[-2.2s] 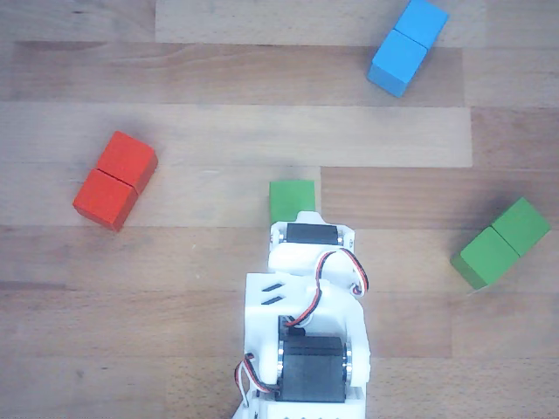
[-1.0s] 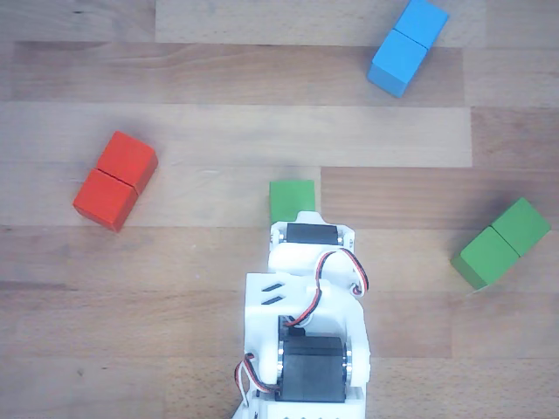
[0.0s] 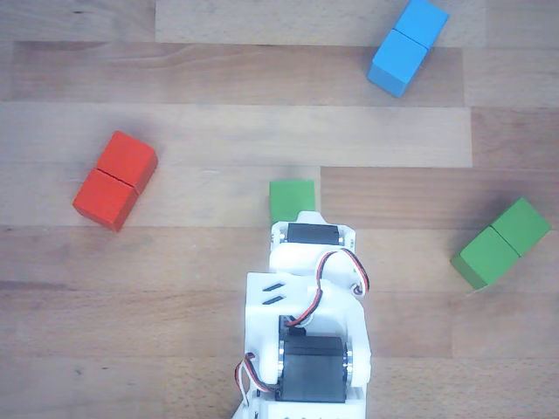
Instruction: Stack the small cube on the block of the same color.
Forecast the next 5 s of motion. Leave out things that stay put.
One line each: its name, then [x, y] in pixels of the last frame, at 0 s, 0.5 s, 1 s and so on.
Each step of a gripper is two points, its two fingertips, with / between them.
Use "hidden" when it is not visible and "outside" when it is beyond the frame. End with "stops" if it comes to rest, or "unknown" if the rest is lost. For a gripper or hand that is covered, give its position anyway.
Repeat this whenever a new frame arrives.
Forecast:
white robot gripper: [308, 215]/[308, 225] [310, 182]/[310, 201] [311, 150]/[311, 177] [313, 118]/[313, 153] [312, 131]/[312, 178] [311, 143]/[311, 204] [305, 155]/[305, 221] [300, 164]/[301, 230] [298, 167]/[300, 231] [298, 179]/[300, 228] [298, 182]/[300, 228]

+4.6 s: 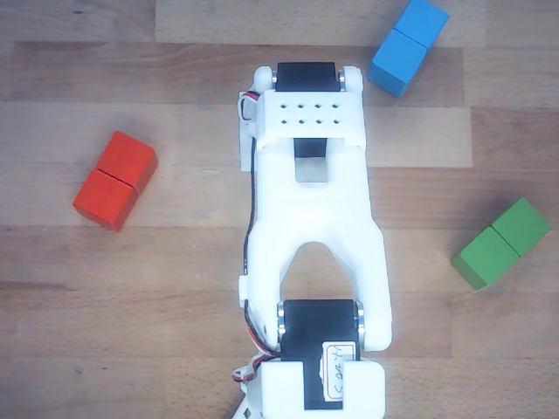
white robot gripper: [298, 182]/[300, 228] [298, 182]/[300, 228] [338, 157]/[333, 206] [437, 165]/[415, 207] [517, 173]/[482, 209] [524, 183]/[489, 218] [532, 194]/[497, 226] [536, 200]/[501, 231] [543, 194]/[502, 232] [512, 169]/[471, 222] [411, 128]/[391, 191]

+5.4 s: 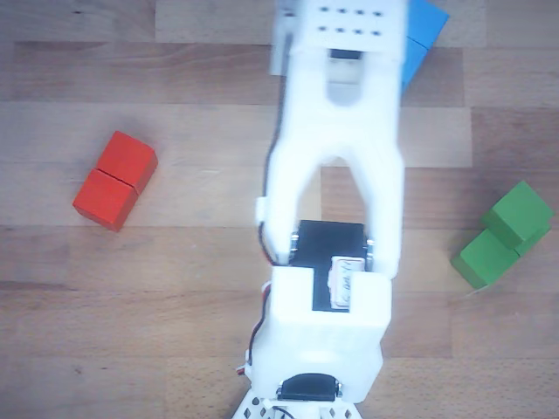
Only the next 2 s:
white robot gripper: [331, 96]/[328, 166] [288, 100]/[291, 157] [291, 148]/[292, 168] [306, 182]/[306, 194] [310, 204]/[310, 215]

